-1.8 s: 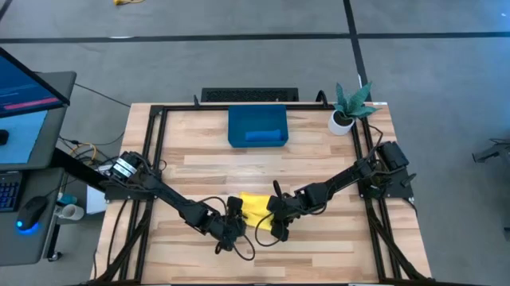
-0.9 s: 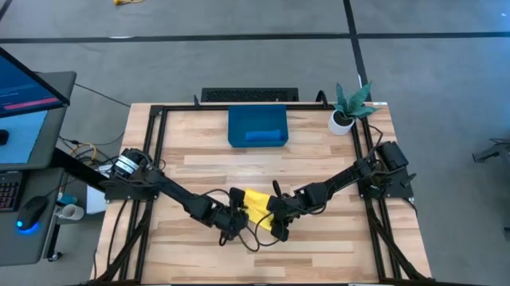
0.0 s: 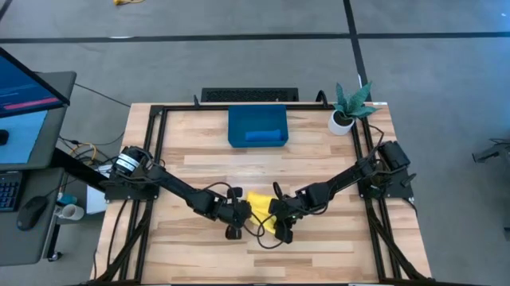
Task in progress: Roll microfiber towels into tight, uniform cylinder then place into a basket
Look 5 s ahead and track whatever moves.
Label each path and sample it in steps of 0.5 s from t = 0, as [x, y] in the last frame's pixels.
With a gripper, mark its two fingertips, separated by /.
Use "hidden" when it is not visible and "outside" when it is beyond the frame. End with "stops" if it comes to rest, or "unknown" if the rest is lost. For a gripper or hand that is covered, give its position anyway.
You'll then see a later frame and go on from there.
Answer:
yellow microfiber towel: [262, 212] [263, 214] [264, 214] [264, 214] [264, 214] [263, 212] [262, 214] [261, 221] [259, 227] stops
robot's left gripper: [245, 215]/[245, 216] [245, 220]/[245, 221] [245, 223]/[245, 223] [245, 223]/[245, 223] [245, 223]/[246, 223] [245, 222]/[246, 223] [245, 223]/[245, 224] [242, 231]/[243, 232] [239, 242]/[240, 243] [234, 238]/[234, 241] [229, 240]/[229, 244]
robot's right gripper: [275, 229]/[275, 226] [276, 230]/[277, 226] [285, 223]/[284, 217] [279, 233]/[277, 227] [276, 232]/[274, 225] [277, 232]/[274, 220] [275, 223]/[273, 215] [275, 227]/[275, 226] [274, 236]/[275, 235] stops

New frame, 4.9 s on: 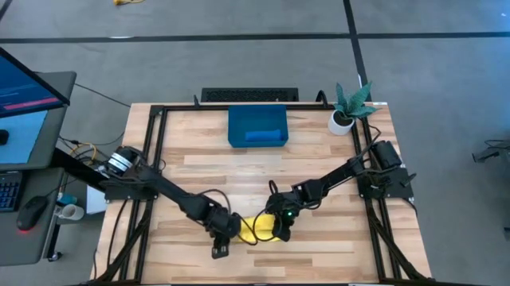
yellow microfiber towel: [259, 229] [259, 229] [259, 228] [260, 227] [259, 226] [260, 224] [258, 223] [256, 221] stops
robot's left gripper: [229, 241]/[229, 244] [244, 239]/[244, 243] [251, 234]/[250, 237] [245, 231]/[245, 234] [244, 230]/[244, 233] [244, 227]/[245, 230] [244, 227]/[245, 230] [246, 226]/[246, 229] [242, 226]/[243, 229] [252, 221]/[252, 225] [247, 221]/[248, 224]
robot's right gripper: [273, 234]/[274, 233] [273, 234]/[273, 233] [273, 234]/[273, 233] [271, 234]/[272, 232] [271, 235]/[272, 230] [279, 220]/[280, 213] [271, 236]/[269, 229] [269, 227]/[269, 225] [267, 220]/[267, 219] stops

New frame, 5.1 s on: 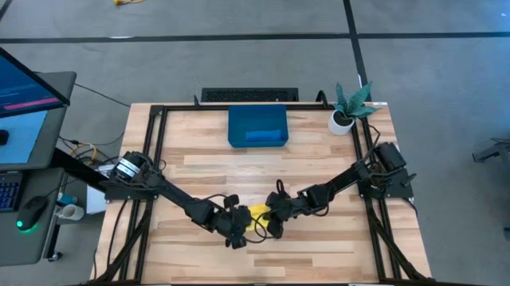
robot's left gripper: [246, 221]/[247, 225] [244, 218]/[244, 222] [244, 217]/[244, 220] [244, 217]/[244, 220] [244, 217]/[244, 220] [244, 216]/[244, 219] [244, 216]/[244, 219] [240, 212]/[240, 216] [240, 216]/[239, 225] [238, 209]/[238, 218] [239, 229]/[239, 231]
robot's right gripper: [264, 217]/[264, 216] [263, 219]/[263, 217] [271, 213]/[271, 208] [275, 234]/[272, 228] [268, 235]/[262, 223] [266, 224]/[262, 211] [265, 216]/[264, 210] [263, 216]/[263, 213] [263, 216]/[262, 213] [263, 216]/[263, 214] [268, 231]/[268, 229]

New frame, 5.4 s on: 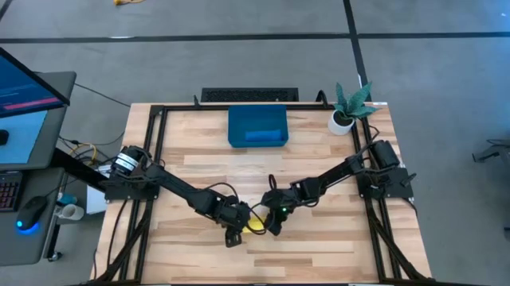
robot's left gripper: [238, 226]/[238, 232] [235, 222]/[236, 232] [229, 222]/[229, 230] [225, 220]/[225, 228] [241, 225]/[240, 235] [246, 223]/[246, 232] [244, 220]/[244, 229] [245, 225]/[243, 234] [247, 227]/[246, 236] [242, 215]/[241, 223] [239, 214]/[240, 222]

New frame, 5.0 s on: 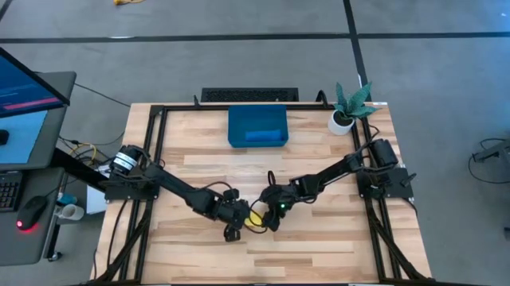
yellow microfiber towel: [254, 218] [256, 217] [256, 217] [256, 217] [256, 215] [257, 214] [258, 210] [259, 206] [259, 206] [257, 205] [255, 204]
robot's left gripper: [239, 214]/[240, 222] [239, 216]/[240, 224] [240, 216]/[241, 224] [240, 216]/[241, 224] [241, 217]/[242, 224] [242, 214]/[243, 222] [246, 209]/[247, 217] [247, 206]/[249, 214] [247, 206]/[248, 214] [246, 207]/[248, 215] [240, 208]/[241, 216]
robot's right gripper: [263, 226]/[265, 221] [274, 215]/[277, 206] [264, 225]/[265, 216] [265, 220]/[265, 218] [267, 218]/[267, 218] [268, 218]/[268, 217] [273, 226]/[272, 224] [266, 216]/[264, 210] [260, 214]/[257, 201] [258, 212]/[256, 200] [260, 205]/[259, 203]

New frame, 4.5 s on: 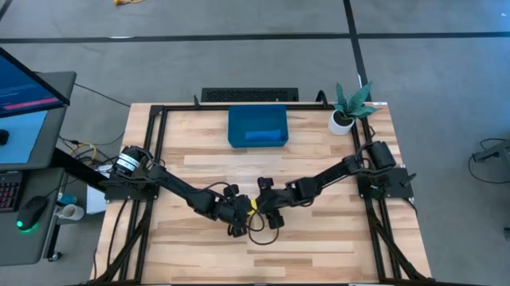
yellow microfiber towel: [257, 205] [255, 204] [255, 178] [256, 143] [255, 123] [258, 120] [260, 116] [261, 120] [262, 123] stops
robot's left gripper: [246, 207]/[248, 215] [240, 208]/[241, 216] [220, 205]/[220, 214] [209, 194]/[210, 203] [209, 192]/[210, 201] [230, 178]/[232, 185] [233, 152]/[235, 159] stops
robot's right gripper: [258, 212]/[256, 200] [260, 205]/[259, 203] [260, 186]/[260, 184] [263, 137]/[263, 135] [260, 120]/[260, 118] [260, 112]/[260, 109] [263, 114]/[263, 112] [266, 119]/[266, 117] [267, 122]/[267, 120] [266, 126]/[265, 118] [265, 130]/[263, 120]

